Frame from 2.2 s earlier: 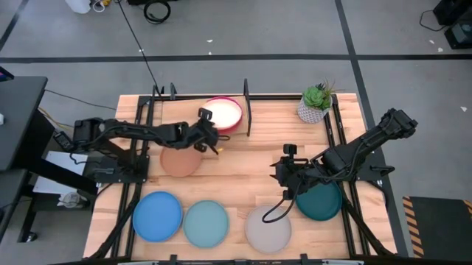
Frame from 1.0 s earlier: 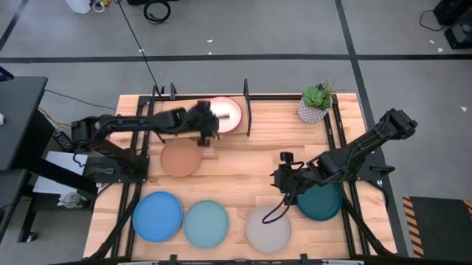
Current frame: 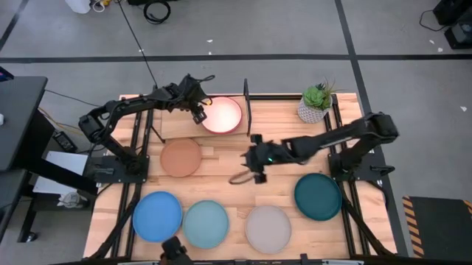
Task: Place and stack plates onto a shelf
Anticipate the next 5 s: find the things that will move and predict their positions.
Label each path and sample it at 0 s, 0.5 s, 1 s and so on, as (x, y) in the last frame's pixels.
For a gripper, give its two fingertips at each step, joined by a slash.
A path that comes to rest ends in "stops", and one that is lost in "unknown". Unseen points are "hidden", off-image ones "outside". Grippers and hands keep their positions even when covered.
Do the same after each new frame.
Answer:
robot's left gripper: (199, 102)/(203, 108) (199, 102)/(203, 109) (198, 100)/(202, 107) (199, 98)/(202, 105) (197, 99)/(201, 106) (196, 95)/(199, 102) (188, 90)/(192, 97) (198, 93)/(201, 99) (200, 93)/(203, 99) (202, 97)/(205, 102) (202, 98)/(204, 104)
robot's right gripper: (242, 164)/(241, 157) (226, 133)/(226, 127) (227, 128)/(227, 122) (224, 123)/(224, 118) (229, 124)/(230, 118) (219, 125)/(219, 120) (221, 125)/(221, 120) (227, 128)/(227, 124) (228, 129)/(227, 125) (225, 133)/(225, 129) (226, 135)/(225, 131)

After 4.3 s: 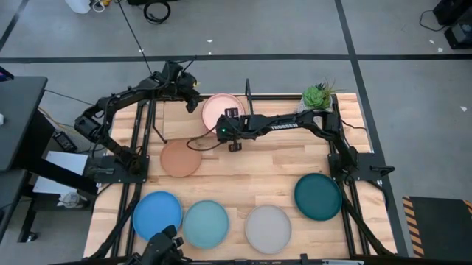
pale pink plate: (223, 112) (225, 115) (226, 118) (225, 117) (226, 117) (231, 114) stops
robot's left gripper: (200, 95)/(203, 100) (202, 98)/(205, 103) (204, 96)/(207, 102) (210, 99)/(213, 106) (211, 102)/(213, 108) (213, 109)/(214, 115) stops
robot's right gripper: (227, 132)/(226, 128) (226, 134)/(226, 129) (231, 138)/(230, 134) (230, 140)/(230, 135) (230, 137)/(230, 132) (236, 142)/(235, 137) (236, 139)/(235, 134) (237, 139)/(237, 135) (240, 140)/(238, 132) (241, 136)/(238, 129) (240, 134)/(239, 129)

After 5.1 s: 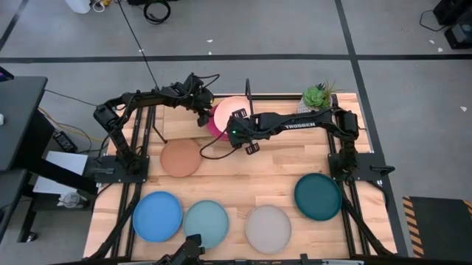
pale pink plate: (233, 115) (231, 117) (229, 120) (229, 123) (231, 127) (232, 130) (219, 120) (201, 105) (195, 112) (189, 118) (185, 122)
robot's left gripper: (214, 110)/(215, 116) (213, 109)/(214, 116) (207, 96)/(209, 104) (211, 103)/(210, 112) (218, 115)/(217, 124) (222, 131)/(221, 135) (220, 134)/(220, 136) (197, 115)/(198, 118) (191, 115)/(191, 117) (188, 123)/(188, 125) (184, 131)/(185, 134)
robot's right gripper: (240, 134)/(239, 130) (239, 134)/(239, 133) (236, 136)/(236, 136) (245, 142)/(245, 142) (250, 147)/(250, 147) (249, 152)/(248, 151) (247, 139)/(245, 133) (259, 129)/(260, 118) (264, 147)/(265, 137) (269, 153)/(270, 143) (268, 154)/(268, 144)

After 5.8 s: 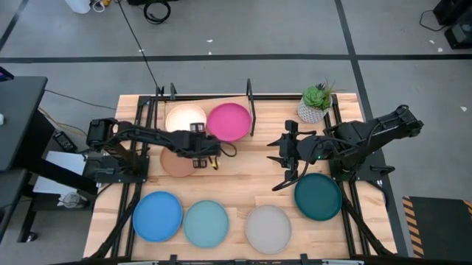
terracotta plate: (181, 158) (181, 158) (181, 158) (181, 158) (181, 158) (181, 158) (181, 158) (181, 157) (181, 156) (181, 156) (185, 143)
robot's left gripper: (204, 138)/(205, 146) (223, 140)/(222, 148) (224, 131)/(224, 138) (222, 127)/(221, 135) (200, 134)/(201, 142) (194, 130)/(195, 138) (193, 128)/(194, 135) (198, 163)/(200, 170) (195, 165)/(197, 172) (195, 170)/(195, 170) (201, 173)/(201, 173)

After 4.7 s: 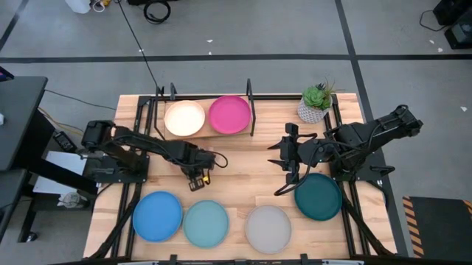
terracotta plate: (181, 155) (187, 135) (188, 124) (186, 119) (185, 116) (185, 116) (182, 116) (179, 116) stops
robot's left gripper: (196, 174)/(196, 174) (197, 157)/(197, 158) (189, 138)/(189, 139) (189, 129)/(190, 133) (200, 148)/(200, 155) (179, 118)/(182, 123) (174, 116)/(178, 121) (172, 119)/(173, 124) (165, 121)/(165, 125) (193, 144)/(193, 147) (193, 179)/(193, 183)
robot's right gripper: (268, 160)/(268, 150) (267, 160)/(267, 150) (267, 160)/(267, 150) (267, 160)/(267, 150) (269, 174)/(268, 164) (268, 180)/(268, 171) (268, 181)/(267, 173) (265, 181)/(265, 172) (265, 180)/(264, 171) (274, 186)/(274, 177) (270, 182)/(270, 174)

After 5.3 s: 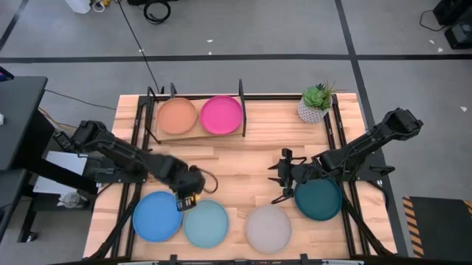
light teal plate: (206, 224) (206, 224) (206, 224) (206, 220) (199, 178) (191, 136) (182, 119) (177, 114) stops
robot's left gripper: (187, 191)/(187, 194) (198, 202)/(200, 205) (199, 198)/(201, 205) (202, 196)/(202, 196) (194, 156)/(194, 156) (182, 119)/(182, 119) (169, 101)/(169, 101) (164, 98)/(166, 100) (187, 107)/(190, 113) (211, 129)/(211, 136) (213, 137)/(213, 144)
robot's right gripper: (268, 177)/(268, 169) (265, 175)/(263, 167) (264, 176)/(263, 167) (264, 176)/(263, 168) (264, 175)/(263, 167) (263, 175)/(262, 166) (262, 174)/(261, 166) (262, 174)/(261, 166) (265, 179)/(264, 171) (287, 185)/(285, 177) (303, 184)/(301, 177)

